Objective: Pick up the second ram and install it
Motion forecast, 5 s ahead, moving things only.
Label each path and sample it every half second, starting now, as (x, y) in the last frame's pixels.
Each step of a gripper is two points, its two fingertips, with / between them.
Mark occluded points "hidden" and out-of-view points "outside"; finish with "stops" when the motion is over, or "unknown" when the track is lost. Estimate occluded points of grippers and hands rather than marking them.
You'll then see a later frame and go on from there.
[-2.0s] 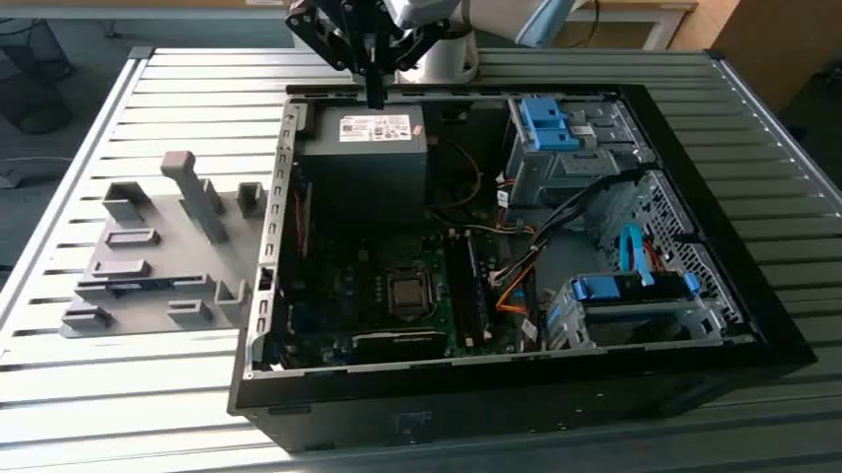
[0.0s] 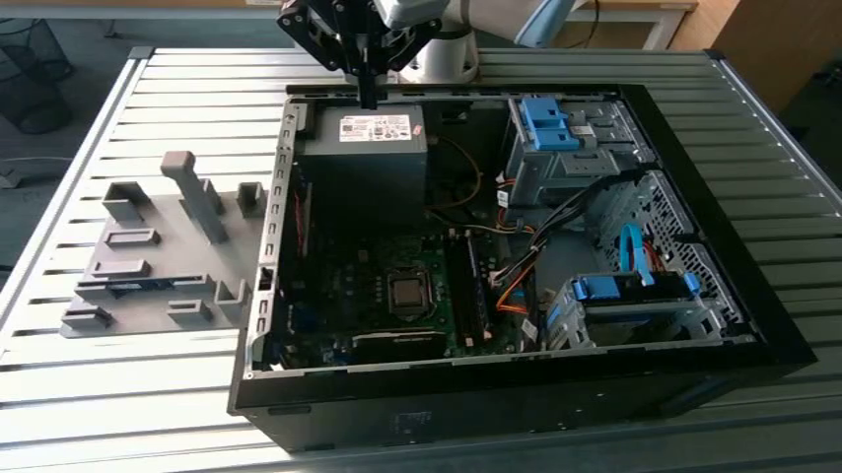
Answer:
gripper: (371, 110)/(370, 110) (369, 110)/(368, 110) (366, 111)/(366, 111) (364, 111)/(363, 111) (362, 111)/(361, 111) (359, 111)/(358, 111) (356, 111)/(356, 111) (353, 111)/(353, 111) (351, 111)/(350, 111) stops

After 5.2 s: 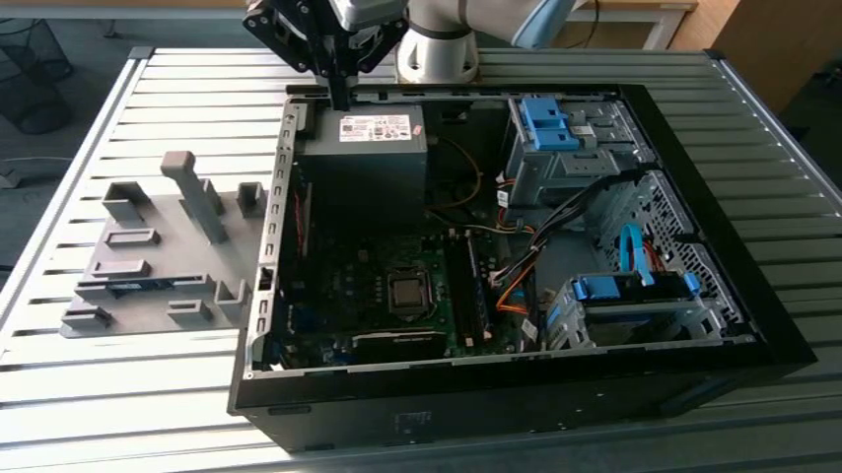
gripper: (344, 112)/(343, 112) (341, 112)/(340, 112) (338, 112)/(338, 112) (336, 112)/(335, 112) (333, 112)/(332, 112) (330, 112)/(330, 112) (327, 113)/(326, 113) (324, 113)/(324, 113) (322, 113)/(321, 113) stops

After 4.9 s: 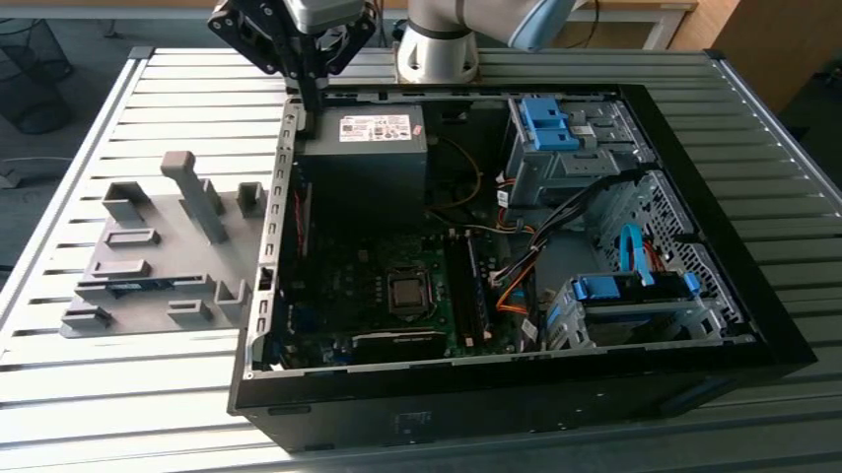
gripper: (317, 113)/(316, 113) (314, 113)/(314, 113) (311, 114)/(310, 114) (308, 114)/(307, 114) (304, 114)/(304, 114) (301, 114)/(300, 114) (297, 114)/(297, 114) (294, 114)/(293, 114) (290, 114)/(289, 114) (286, 115)/(286, 115) (281, 115)/(280, 115)

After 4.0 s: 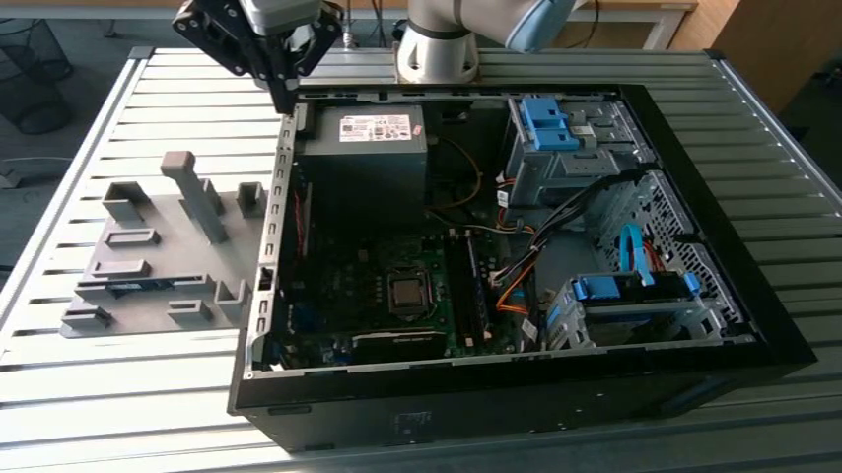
gripper: (290, 114)/(289, 114) (286, 115)/(286, 115) (281, 115)/(280, 115) (275, 115)/(274, 115) (268, 115)/(267, 115) (260, 116)/(259, 116) (251, 116)/(251, 116) (244, 116)/(244, 116) (237, 117)/(237, 117) (230, 117)/(230, 117) (223, 117)/(222, 117)

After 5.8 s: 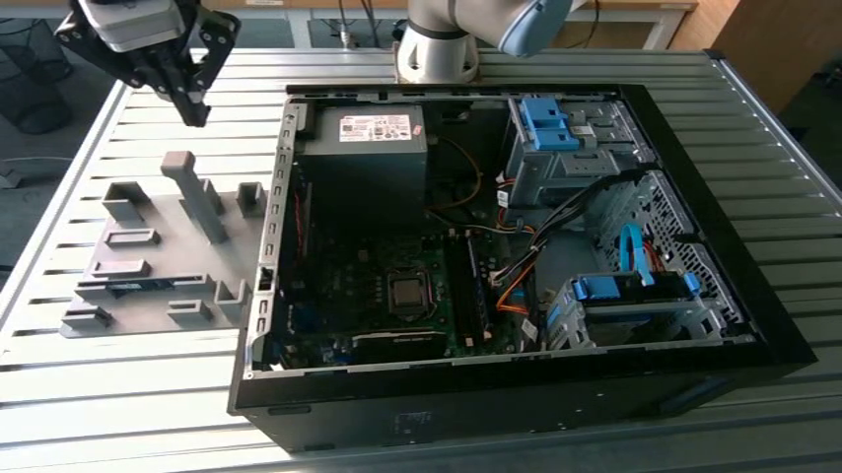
gripper: (203, 126)/(202, 126) (193, 135)/(192, 135) (173, 139)/(173, 139) (152, 140)/(152, 140) (139, 145)/(138, 145) (120, 148)/(119, 148) (105, 152)/(104, 152) (89, 156)/(89, 156) (71, 159)/(70, 159) (64, 159)/(63, 159) (64, 159)/(63, 159)

